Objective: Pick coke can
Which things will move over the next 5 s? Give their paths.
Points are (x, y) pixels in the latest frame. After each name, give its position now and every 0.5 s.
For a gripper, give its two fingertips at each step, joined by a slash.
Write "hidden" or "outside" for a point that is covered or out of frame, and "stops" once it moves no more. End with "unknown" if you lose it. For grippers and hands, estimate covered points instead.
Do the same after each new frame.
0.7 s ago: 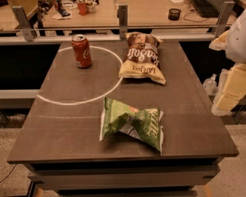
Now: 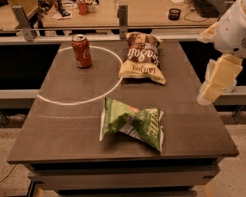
robot gripper: (203, 101)/(199, 38) (177, 92)/(184, 38) (155, 88)/(171, 37) (140, 81)/(165, 33) (135, 77)/(163, 32) (129, 75)/(158, 32) (115, 73)/(145, 33) (100, 70)/(131, 35) (89, 69)/(119, 37) (79, 69)/(107, 39) (72, 66)/(98, 39)

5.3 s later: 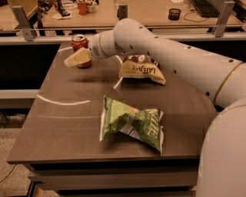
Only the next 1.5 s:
robot gripper: (67, 63)/(92, 38) (66, 59)/(87, 38) (70, 54)/(84, 41) (73, 50)/(82, 42)

